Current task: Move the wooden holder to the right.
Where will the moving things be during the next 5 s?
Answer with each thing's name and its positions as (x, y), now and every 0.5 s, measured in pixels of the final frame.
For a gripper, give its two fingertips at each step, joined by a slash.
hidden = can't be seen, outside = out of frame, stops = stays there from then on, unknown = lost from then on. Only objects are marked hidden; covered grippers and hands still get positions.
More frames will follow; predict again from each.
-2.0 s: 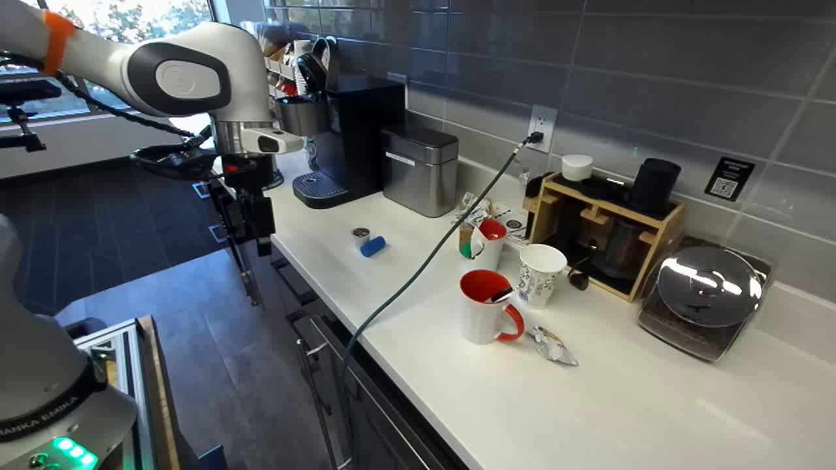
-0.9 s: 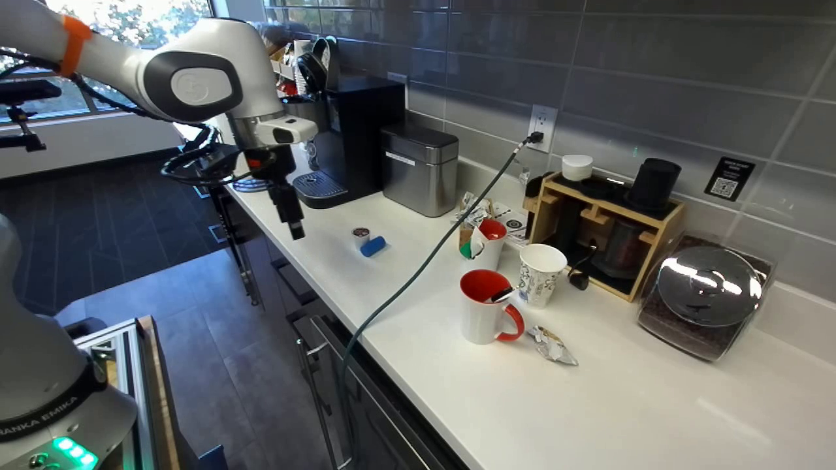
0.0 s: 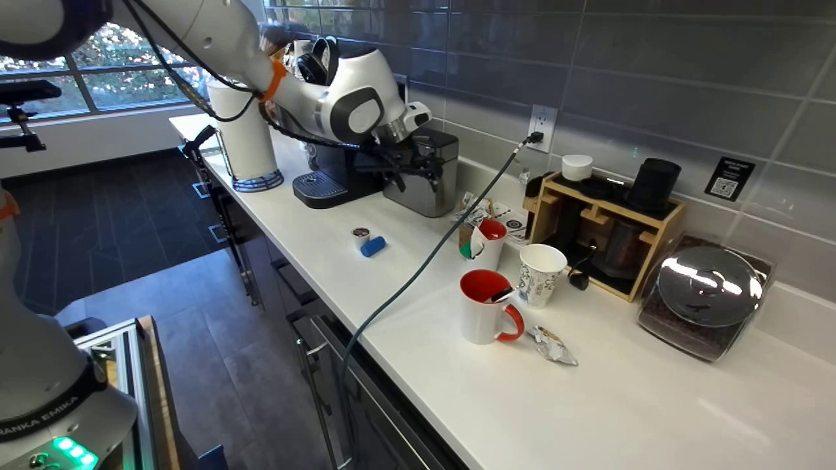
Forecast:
wooden holder with packets: (477, 225) (477, 225) (477, 225) (477, 225) (477, 225) (477, 225) (476, 225) (473, 226) (468, 227) (467, 223) (464, 210)
gripper: (434, 190)/(403, 190) (446, 191)/(415, 194) (457, 203)/(424, 211) (460, 210)/(427, 219) (467, 223)/(434, 230) (469, 225)/(442, 231) (468, 231)/(457, 234) (461, 234)/(457, 235) (450, 232)/(446, 232) (446, 226)/(443, 225) (447, 216)/(443, 214)

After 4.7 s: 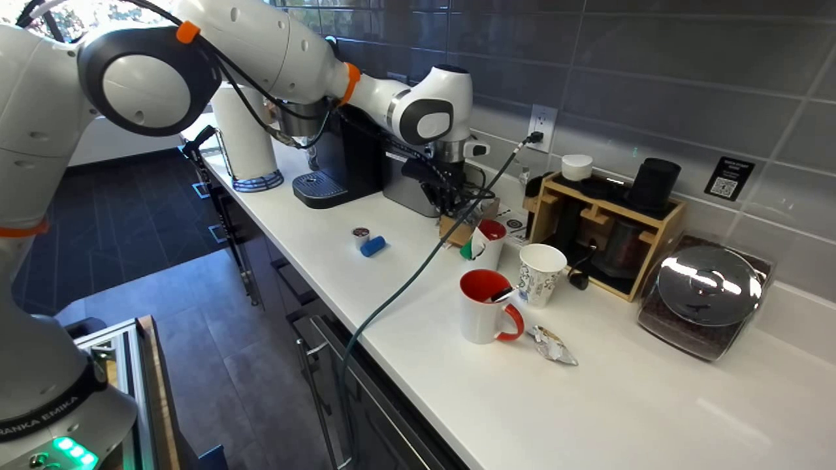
wooden holder with packets: (468, 221) (461, 202) (454, 183) (472, 196) (494, 214) (517, 232) (550, 243) (583, 254) (618, 275) (652, 340) (672, 415)
gripper: (448, 223)/(444, 222) (444, 205)/(441, 203) (431, 183)/(427, 182) (415, 174)/(411, 173) (434, 189)/(430, 188) (478, 230)/(473, 228) (540, 248)/(535, 245) (554, 255)/(549, 252) (565, 264)/(560, 261) (599, 331)/(594, 326) (604, 401)/(599, 394)

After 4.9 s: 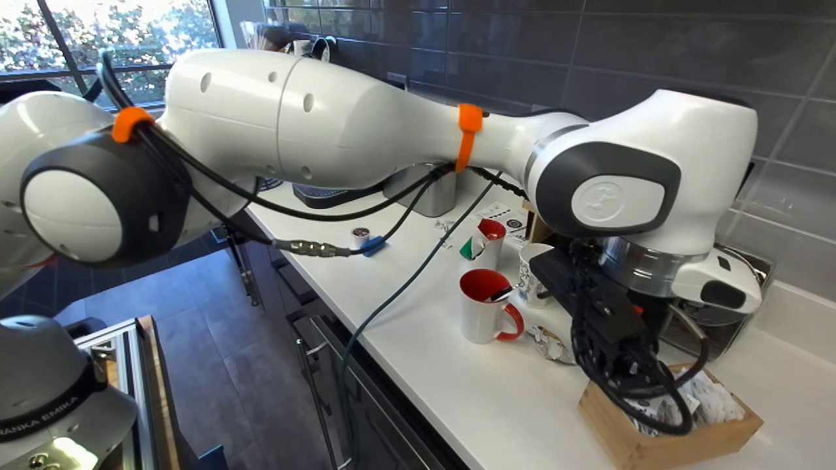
wooden holder with packets: (669, 418) (682, 406) (694, 393) (699, 392) (690, 413) (685, 417) (676, 418) (670, 419) stops
gripper: (605, 396)/(600, 389) (605, 390)/(601, 383) (633, 373)/(627, 367) (632, 378)/(627, 372) (623, 393)/(619, 387) (619, 397)/(614, 391) (613, 399)/(609, 392) (608, 398)/(603, 393) (615, 405)/(603, 389) (628, 406)/(605, 376) (632, 378)/(610, 351)

